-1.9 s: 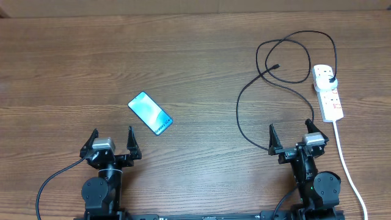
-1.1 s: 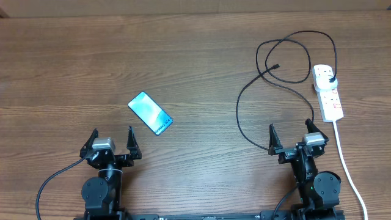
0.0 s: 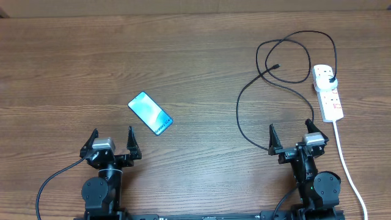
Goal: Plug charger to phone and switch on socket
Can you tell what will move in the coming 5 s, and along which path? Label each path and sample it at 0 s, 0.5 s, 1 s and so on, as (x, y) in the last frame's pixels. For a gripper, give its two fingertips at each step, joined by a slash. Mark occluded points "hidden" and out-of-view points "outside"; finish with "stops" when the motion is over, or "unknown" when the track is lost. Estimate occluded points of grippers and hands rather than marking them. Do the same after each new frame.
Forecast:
robot's left gripper: (97, 131)/(130, 128) (97, 131)/(130, 128) (97, 131)/(130, 128) (97, 130)/(130, 128) (100, 128)/(134, 128) (98, 106)/(132, 103) (126, 96)/(155, 89) (128, 115)/(154, 97) (139, 120)/(161, 102) (144, 124)/(163, 106) (143, 122)/(162, 103)

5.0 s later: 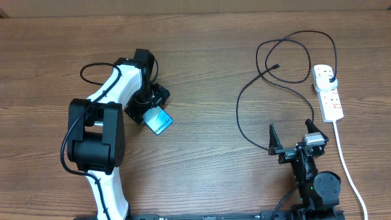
blue-screen smartphone: (150, 113) (150, 114) (150, 114) (156, 114) (168, 122) (170, 122) (168, 117) (161, 116) (158, 114) (170, 122) (181, 121)
robot's left gripper: (143, 122)/(162, 103) (141, 123)/(158, 105) (143, 122)/(157, 107) (151, 120)/(167, 107) (162, 128)/(179, 116) (164, 127)/(180, 115) (162, 121)/(178, 110) (152, 119)/(170, 110) (150, 118)/(169, 109) (163, 126)/(181, 116) (174, 126)/(190, 113)

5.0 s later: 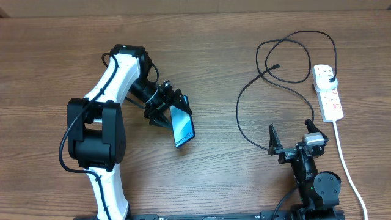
robot's right gripper: (273, 125)/(306, 120) (273, 125)/(306, 120) (273, 125)/(306, 120) (262, 130)/(284, 123) (258, 136)/(263, 134) (256, 120)/(264, 126) (207, 137)/(228, 141) (182, 132)/(206, 138) (179, 131)/(197, 135) (183, 123)/(195, 126) (181, 124)/(192, 126)

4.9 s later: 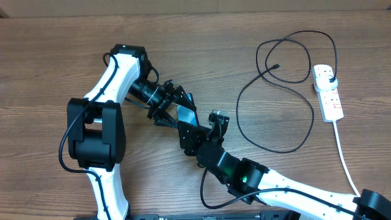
blue-screen smartphone: (188, 119) (188, 119) (188, 118) (187, 118) (200, 116) (217, 114) (209, 115) (200, 115) (191, 115) (183, 115) (176, 116)
robot's left gripper: (181, 125)/(195, 110) (181, 125)/(195, 109) (181, 124)/(195, 109) (180, 125)/(197, 106) (161, 116)/(173, 92) (130, 110)/(146, 95) (125, 121)/(144, 105) (159, 138)/(162, 111) (175, 121)/(178, 97) (177, 114)/(178, 106) (178, 111)/(178, 110)
robot's right gripper: (182, 123)/(193, 125) (180, 123)/(189, 125) (185, 124)/(188, 124) (185, 124)/(187, 124) (203, 124)/(203, 124) (217, 121)/(217, 121) (214, 124)/(214, 124) (200, 120)/(200, 120) (183, 124)/(183, 124) (177, 121)/(177, 121) (178, 119)/(177, 121)

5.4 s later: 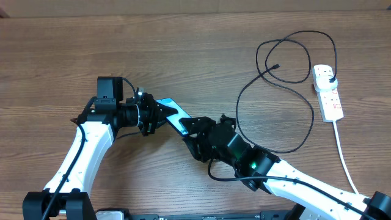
blue-screen smartphone: (174, 117) (173, 120) (172, 123) (171, 124) (170, 123) (169, 123) (169, 123) (169, 123) (169, 123) (169, 123) (172, 112)
robot's left gripper: (175, 112)/(175, 112) (171, 119)/(171, 119) (170, 120)/(170, 120) (167, 120)/(167, 120) (166, 120)/(166, 120) (165, 120)/(165, 120) (165, 120)/(165, 120) (164, 120)/(165, 120) (164, 120)/(165, 120) (165, 120)/(165, 120) (169, 107)/(169, 107)
robot's right gripper: (183, 122)/(186, 137) (210, 112)/(230, 127) (249, 77)/(268, 95) (248, 64)/(268, 80) (258, 51)/(272, 66) (263, 62)/(270, 72) (264, 64)/(269, 73) (263, 70)/(265, 72) (264, 74)/(265, 76) (266, 68)/(266, 68) (281, 60)/(281, 60)

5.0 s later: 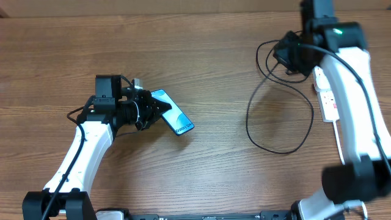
blue-screen smartphone: (172, 112) (181, 114) (191, 112) (193, 108) (192, 105) (192, 108) stops
black charger cable: (290, 86) (291, 97) (288, 110) (283, 112) (278, 112) stops
robot's left gripper: (169, 107)/(169, 107) (178, 109)/(178, 109) (196, 105)/(196, 105) (195, 101)/(195, 101) (194, 98)/(194, 98) (195, 102)/(195, 102) stops
robot's right gripper: (281, 60)/(281, 60) (292, 113)/(292, 113) (254, 167)/(254, 167) (239, 155)/(239, 155) (212, 164)/(212, 164) (209, 164)/(209, 164) (209, 166)/(209, 166) (208, 167)/(208, 167) (207, 169)/(207, 169) (206, 168)/(206, 167) (207, 165)/(208, 165)

